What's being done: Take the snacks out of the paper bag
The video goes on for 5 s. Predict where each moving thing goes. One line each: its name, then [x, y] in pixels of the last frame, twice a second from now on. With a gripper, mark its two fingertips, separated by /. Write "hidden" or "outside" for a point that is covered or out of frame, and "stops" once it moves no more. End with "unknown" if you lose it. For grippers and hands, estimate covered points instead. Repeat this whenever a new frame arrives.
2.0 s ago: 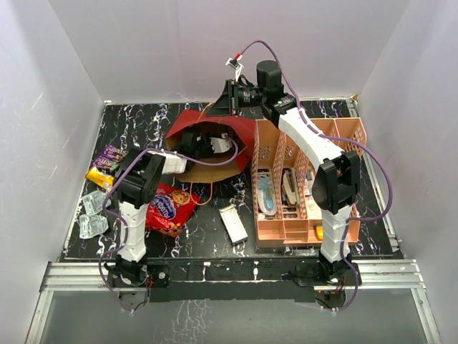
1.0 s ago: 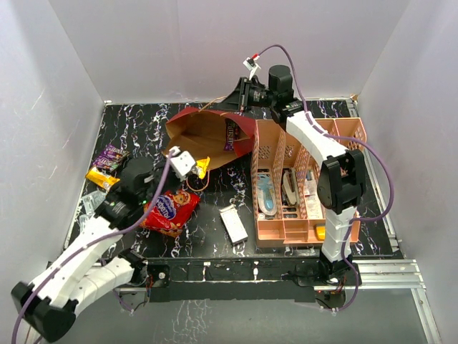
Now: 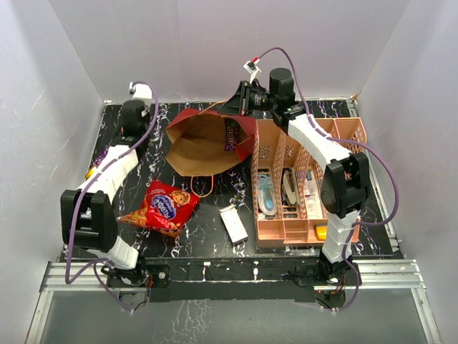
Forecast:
left gripper: [136, 131]/[132, 133] [124, 161]/[118, 162] [123, 168]/[116, 170] [139, 135]/[127, 145] [180, 144]/[168, 158] [214, 165]/[200, 178] [222, 154]/[210, 162] [228, 143]/[219, 146] [232, 140]/[222, 139] [232, 136]/[222, 134] [225, 134]/[218, 133]
right gripper: [217, 109]/[218, 112] [217, 109]/[218, 112] [217, 110]/[218, 113] [213, 112]/[215, 115] [213, 114]/[215, 117] [213, 113]/[214, 116] [210, 114]/[211, 117] [207, 115]/[209, 117] [205, 113]/[207, 116] stops

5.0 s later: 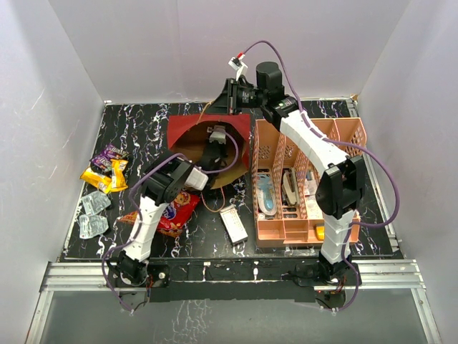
red paper bag: [209, 148] [208, 143] [210, 137] stops
dark brown candy packet: hidden [223, 143] [205, 144] [167, 87] hidden hidden hidden hidden [106, 156] stops
left gripper: [225, 134]/[218, 133] [222, 148]/[218, 151] [206, 152]/[203, 156] [159, 106]/[154, 106] [120, 129]/[116, 130] [113, 144]/[109, 145] [118, 145]/[108, 148] [140, 136]/[130, 147] [173, 159]/[162, 173] [205, 170]/[192, 182] [216, 183]/[207, 192]
right gripper: [205, 110]/[207, 113] [207, 105]/[208, 108] [214, 102]/[215, 105] [214, 110]/[216, 113] [215, 110]/[216, 113] [215, 111]/[216, 114] [215, 112]/[216, 115] [214, 111]/[215, 114] [214, 107]/[215, 110] [212, 103]/[214, 106] [212, 103]/[213, 105]

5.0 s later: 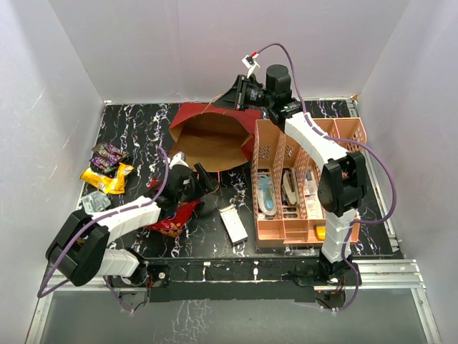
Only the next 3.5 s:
red paper bag: [213, 137] [213, 138] [206, 130] [205, 133] [202, 140] stops
left gripper: [217, 183]/[208, 193] [213, 182]/[207, 188] [202, 157]/[198, 164] [196, 151]/[192, 158] [194, 146]/[191, 154] [169, 121]/[190, 142] [114, 111]/[148, 110] [115, 100]/[154, 102]
right gripper: [212, 102]/[213, 105] [212, 102]/[213, 105] [221, 99]/[222, 102] [235, 87]/[240, 91] [259, 104]/[268, 112] [296, 119]/[314, 139] [340, 123]/[375, 120] [344, 118]/[381, 115]

